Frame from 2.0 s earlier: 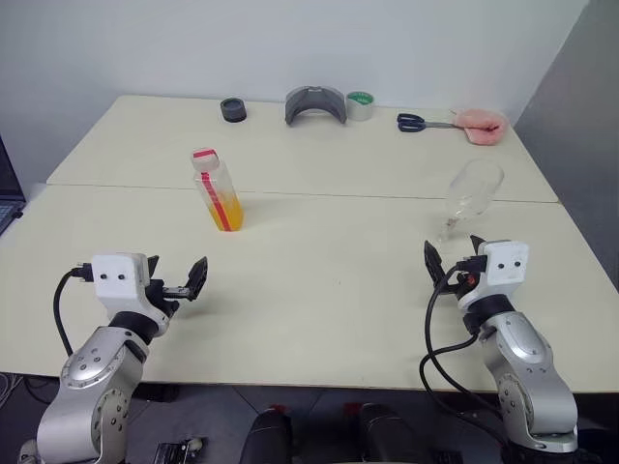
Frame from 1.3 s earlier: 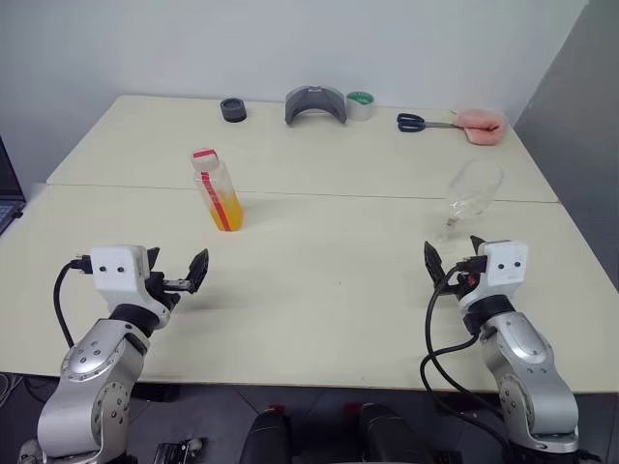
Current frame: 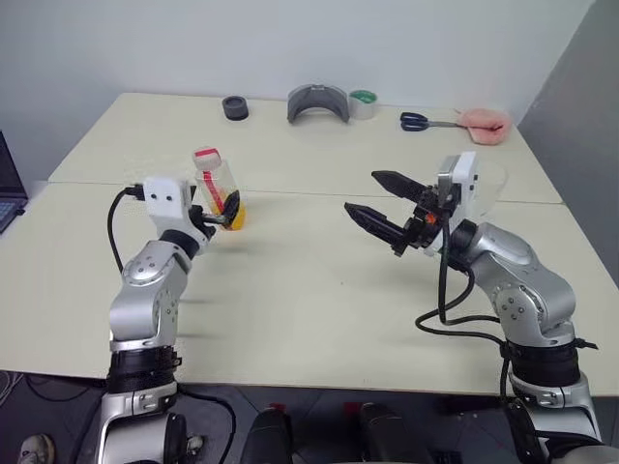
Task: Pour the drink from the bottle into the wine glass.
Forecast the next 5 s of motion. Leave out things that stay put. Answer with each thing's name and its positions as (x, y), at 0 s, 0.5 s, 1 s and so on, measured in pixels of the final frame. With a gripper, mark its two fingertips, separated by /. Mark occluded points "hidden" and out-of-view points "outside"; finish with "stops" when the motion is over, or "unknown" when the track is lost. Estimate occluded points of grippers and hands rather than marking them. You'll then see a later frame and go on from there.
clear bottle with red stripe: (220, 194) (220, 194) (221, 194) (239, 196) (314, 214) (338, 205) (336, 208) (334, 209) (333, 208) (332, 204) (327, 206)
white bottle cap with red stripe: (205, 159) (205, 159) (206, 158) (229, 161) (318, 181) (341, 169) (340, 174) (336, 173) (335, 172) (335, 167) (329, 163)
left gripper: (195, 186)/(238, 190) (198, 170)/(241, 171) (204, 171)/(244, 173) (223, 174)/(253, 176) (309, 190)/(336, 202) (334, 186)/(359, 197) (332, 187)/(356, 199) (331, 184)/(354, 198) stops
right gripper: (344, 204)/(371, 173) (351, 202)/(381, 174) (352, 202)/(384, 173) (350, 197)/(384, 170) (330, 174)/(365, 146) (313, 180)/(344, 154) (314, 166)/(340, 151) (318, 162)/(333, 152) (317, 166)/(334, 153) (315, 166)/(335, 152) (309, 165)/(321, 148)

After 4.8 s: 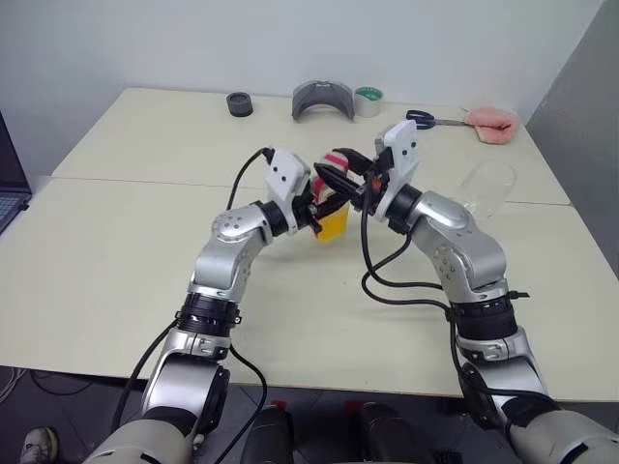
clear bottle with red stripe: (332, 201) (320, 214) (322, 230) (329, 211) (331, 205) (324, 216) (322, 225) (324, 213) (326, 204) stops
white bottle cap with red stripe: (335, 164) (320, 160) (324, 181) (333, 167) (335, 161) (326, 164) (326, 174) (326, 164) (328, 155) (331, 157) (334, 160)
left gripper: (330, 178)/(352, 191) (336, 183)/(348, 205) (339, 198)/(350, 223) (337, 183)/(355, 203) (337, 177)/(356, 197) (340, 185)/(354, 209) (341, 195)/(352, 219) (337, 185)/(351, 208) (334, 177)/(351, 197) (335, 177)/(353, 196) (339, 180)/(357, 199)
right gripper: (313, 163)/(333, 149) (302, 167)/(303, 146) (324, 184)/(340, 150) (304, 168)/(338, 138) (306, 153)/(330, 136) (299, 161)/(306, 139) (320, 181)/(330, 147) (310, 175)/(337, 139) (296, 156)/(334, 125) (302, 154)/(339, 126) (314, 162)/(349, 131)

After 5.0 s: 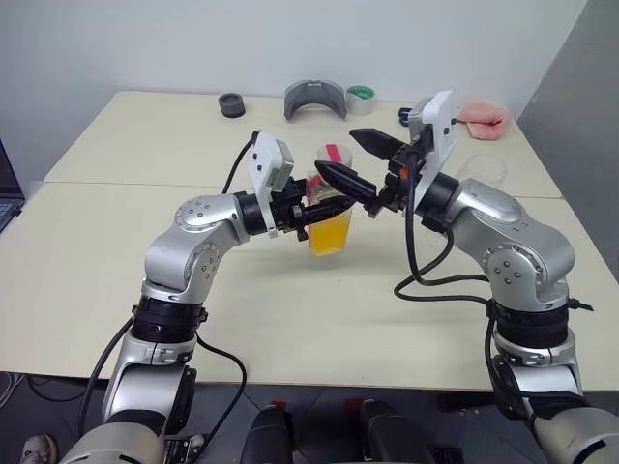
white bottle cap with red stripe: (334, 160) (333, 160) (331, 158) (330, 157) (327, 157) (328, 155) (330, 155) (331, 155) (332, 155) (335, 151) (338, 147)
right gripper: (314, 162)/(349, 131) (320, 163)/(354, 133) (335, 157)/(369, 130) (347, 151)/(381, 127) (337, 155)/(369, 128) (329, 160)/(362, 131) (314, 158)/(347, 129) (310, 153)/(344, 126) (306, 149)/(341, 122) (304, 143)/(331, 122) (303, 137)/(320, 123)

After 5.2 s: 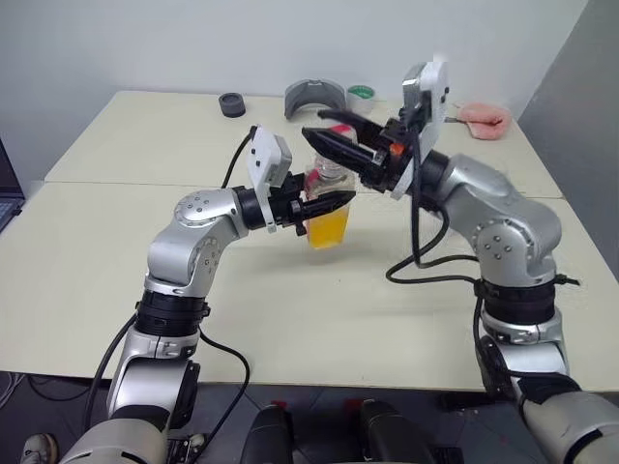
clear bottle with red stripe: (329, 198) (329, 198) (328, 195) (318, 183) (250, 156) (215, 177) (217, 193) (214, 193) (210, 195) stops
white bottle cap with red stripe: (339, 137) (409, 173) (420, 266) (420, 269) (420, 270) (420, 270) (420, 270) hidden (416, 269) stops
left gripper: (337, 173)/(357, 193) (337, 174)/(357, 194) (335, 171)/(356, 190) (321, 159)/(344, 174) (239, 131)/(268, 137) (199, 152)/(229, 155) (198, 185)/(231, 187) (189, 224)/(233, 225) (248, 226)/(280, 253) (279, 221)/(305, 260) (289, 215)/(313, 254)
right gripper: (302, 130)/(317, 113) (377, 169)/(394, 155) (396, 253)/(414, 244) (367, 242)/(388, 212) (331, 208)/(352, 170) (322, 209)/(345, 172) (327, 217)/(351, 182) (336, 244)/(360, 212) (398, 243)/(432, 227) (427, 237)/(469, 228) (422, 216)/(463, 207)

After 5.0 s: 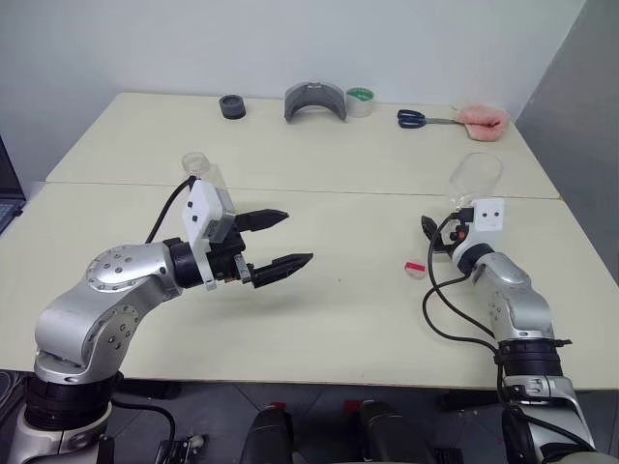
clear bottle with red stripe: (209, 195) (209, 195) (209, 195) (209, 195) (209, 195) (209, 195) (209, 195) (209, 195) (213, 190) (232, 164) (251, 138)
clear wine glass: (467, 195) (458, 196) (359, 186) (334, 185) (332, 187) (332, 187) (335, 186) (337, 186) (339, 186) (342, 186) (344, 186)
left gripper: (289, 215)/(313, 254) (293, 218)/(317, 257) (221, 238)/(259, 263) (205, 246)/(246, 265) (174, 233)/(219, 248) (138, 213)/(186, 223) (157, 200)/(204, 210) (176, 187)/(222, 197) (195, 173)/(237, 184) (220, 150)/(255, 162) (245, 128)/(272, 140)
right gripper: (422, 216)/(463, 207) (433, 215)/(447, 211) (344, 206)/(356, 201) (320, 202)/(344, 195) (333, 216)/(362, 193) (357, 236)/(377, 197) (352, 233)/(374, 193) (347, 230)/(370, 190) (347, 228)/(369, 189) (353, 222)/(379, 185) (359, 217)/(388, 181)

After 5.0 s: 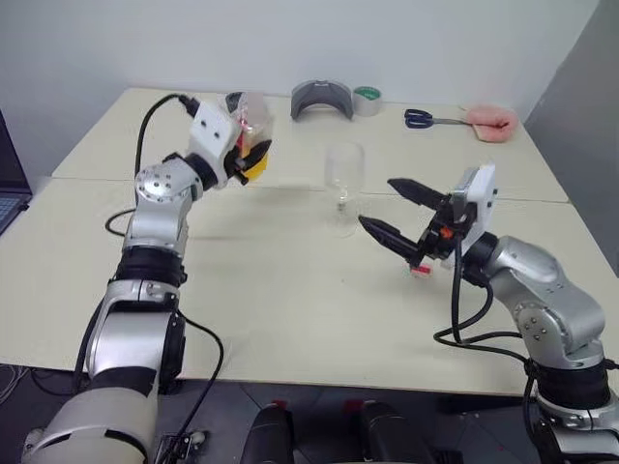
clear bottle with red stripe: (251, 138) (279, 128) (296, 121) (300, 122) (304, 123) (306, 116) (306, 109) (303, 109) (302, 102) stops
left gripper: (245, 128)/(272, 140) (279, 118)/(299, 137) (296, 110)/(313, 133) (300, 106)/(313, 133) (304, 102)/(313, 132) (308, 96)/(315, 126) (310, 91)/(312, 120) (307, 91)/(308, 120) (309, 84)/(305, 113) stops
right gripper: (359, 217)/(388, 181) (358, 203)/(391, 168) (357, 197)/(391, 165) (357, 200)/(391, 167) (358, 202)/(392, 170) (356, 202)/(389, 170) (354, 202)/(387, 169) (351, 203)/(384, 170) (353, 198)/(388, 167) (376, 202)/(411, 179) (382, 205)/(418, 185)

